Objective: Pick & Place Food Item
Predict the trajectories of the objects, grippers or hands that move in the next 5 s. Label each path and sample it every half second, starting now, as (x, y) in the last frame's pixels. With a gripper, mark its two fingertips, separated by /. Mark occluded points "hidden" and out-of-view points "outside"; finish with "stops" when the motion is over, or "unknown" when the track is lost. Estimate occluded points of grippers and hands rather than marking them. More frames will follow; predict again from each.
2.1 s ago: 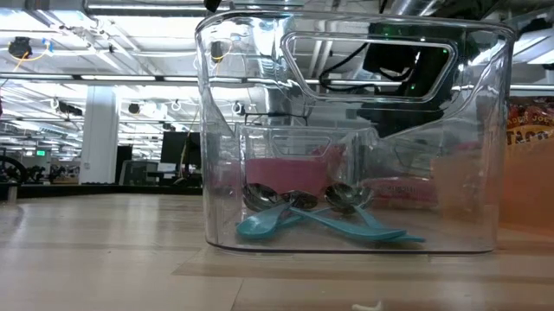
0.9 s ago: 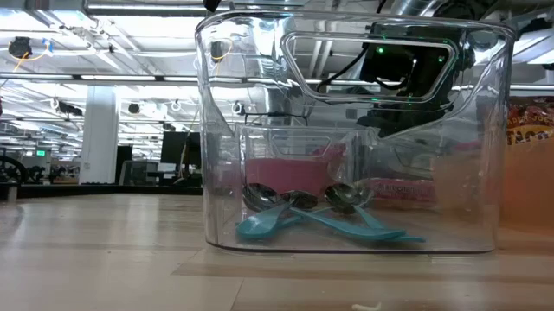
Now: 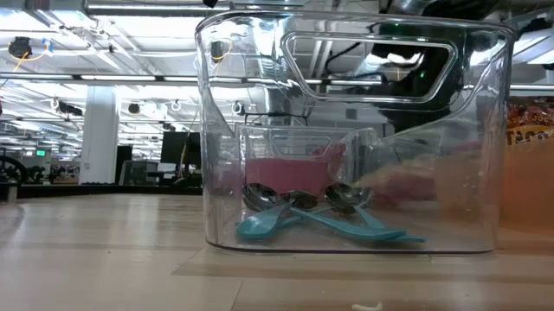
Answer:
red snack packet: (396, 183) (382, 128) (351, 91) (330, 104) (327, 109) (320, 127) (314, 144) (313, 150) stops
robot's right gripper: (398, 172)/(398, 172) (386, 116)/(386, 116) (352, 75)/(352, 75) (336, 95)/(336, 95) (336, 96)/(336, 96) (328, 116)/(328, 116) (329, 126)/(329, 126) (323, 124)/(323, 124) (326, 108)/(330, 115) (314, 24)/(320, 34) (326, 3)/(331, 14)

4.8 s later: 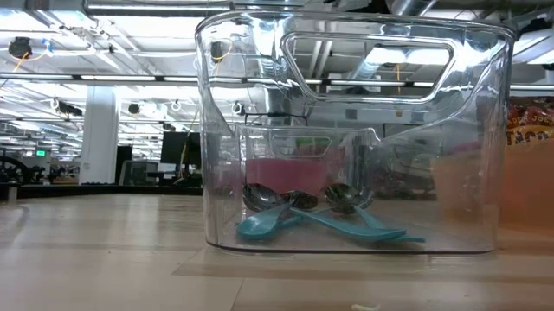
blue and white snack bag: hidden hidden hidden hidden hidden hidden hidden hidden (137, 154) (152, 154) (152, 141)
robot's left gripper: outside outside outside outside outside outside outside (79, 134)/(79, 134) (173, 97)/(173, 97) (165, 114)/(165, 114) (182, 83)/(183, 83)
robot's right gripper: (327, 5)/(332, 16) outside/(333, 6) outside/(346, 3) outside/(346, 6) outside/(348, 10) outside/(348, 11) (345, 5)/(351, 16) (345, 5)/(351, 16) (346, 8)/(352, 18) (348, 14)/(354, 24) (349, 20)/(355, 29)

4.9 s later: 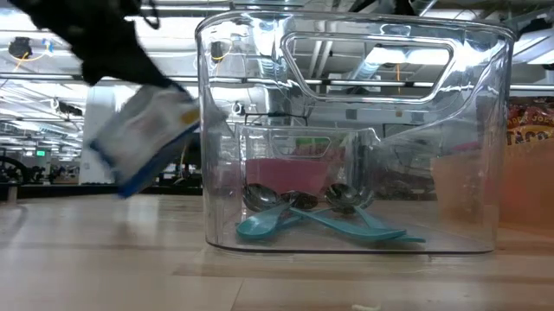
blue and white snack bag: (149, 139) (165, 148) (166, 166) (160, 183) (160, 183) (155, 183) (131, 184) (107, 185) (88, 186) (87, 187) (97, 181)
robot's left gripper: (169, 87)/(169, 87) (184, 100)/(184, 100) (185, 127)/(185, 127) (153, 181)/(154, 182) (159, 102)/(161, 94) (182, 134)/(196, 123) (166, 186)/(191, 173) (57, 166)/(77, 160) (88, 150)/(109, 143) (88, 183)/(107, 180) (97, 179)/(98, 179)
robot's right gripper: (349, 19)/(355, 28) (351, 34)/(357, 43) (352, 45)/(359, 53) (352, 45)/(359, 53) (352, 44)/(359, 52) (352, 44)/(359, 53) (357, 57)/(364, 65) stops

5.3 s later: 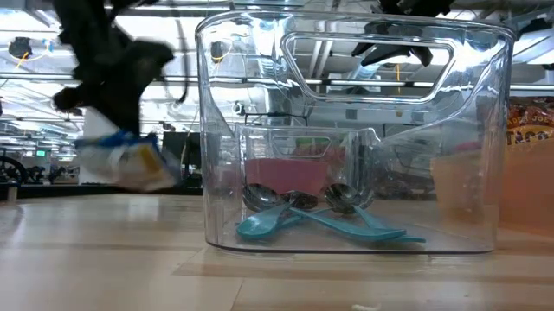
blue and white snack bag: (128, 162) (216, 85) (254, 94) (276, 119) (274, 144) (273, 150) stops
robot's left gripper: (137, 143)/(137, 143) (216, 71)/(216, 71) (256, 65)/(256, 65) (279, 102)/(279, 102) (278, 132)/(278, 132) (274, 128)/(279, 126) (258, 81)/(269, 74) (214, 43)/(218, 31) (180, 39)/(180, 39) (155, 43)/(155, 43) (148, 65)/(148, 65)
robot's right gripper: (355, 59)/(362, 67) (355, 60)/(363, 67) (355, 59)/(362, 67) (356, 57)/(364, 66) (357, 58)/(365, 66) (358, 59)/(366, 68) (380, 48)/(387, 55) (425, 19)/(430, 28) (432, 1)/(436, 13) outside/(440, 6) outside/(444, 5)

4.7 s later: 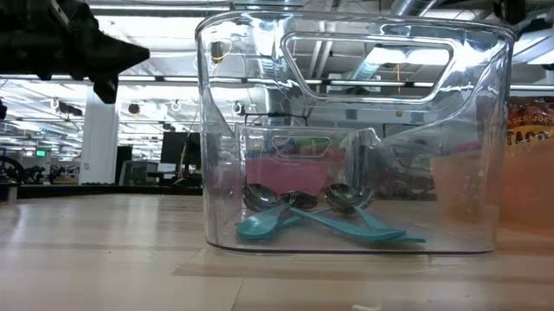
robot's left gripper: (151, 55)/(151, 55) (150, 80)/(150, 80) (152, 93)/(151, 93) (152, 100)/(152, 100) stops
robot's right gripper: outside/(442, 3) outside/(444, 14) (412, 27)/(418, 37) outside (389, 1)/(382, 14) (434, 64)/(425, 74) (459, 91)/(449, 100) stops

